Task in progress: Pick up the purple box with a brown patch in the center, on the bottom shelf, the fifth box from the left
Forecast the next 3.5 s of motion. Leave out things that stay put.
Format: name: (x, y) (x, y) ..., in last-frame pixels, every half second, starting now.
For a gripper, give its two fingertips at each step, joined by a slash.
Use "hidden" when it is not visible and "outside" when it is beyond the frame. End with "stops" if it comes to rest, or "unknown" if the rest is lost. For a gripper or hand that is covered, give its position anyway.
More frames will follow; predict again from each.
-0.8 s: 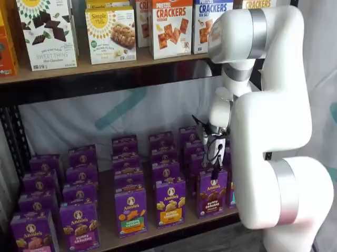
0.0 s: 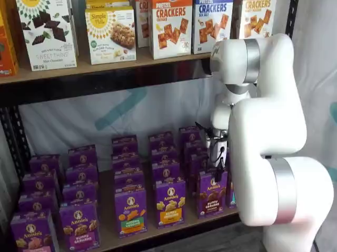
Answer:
robot gripper: (217, 182)/(213, 171) (216, 186)/(212, 175) (215, 188)/(211, 178) (214, 189)/(211, 180) (213, 188)/(211, 182) (213, 187)/(211, 182) (214, 188)/(212, 182) (213, 191)/(211, 185)

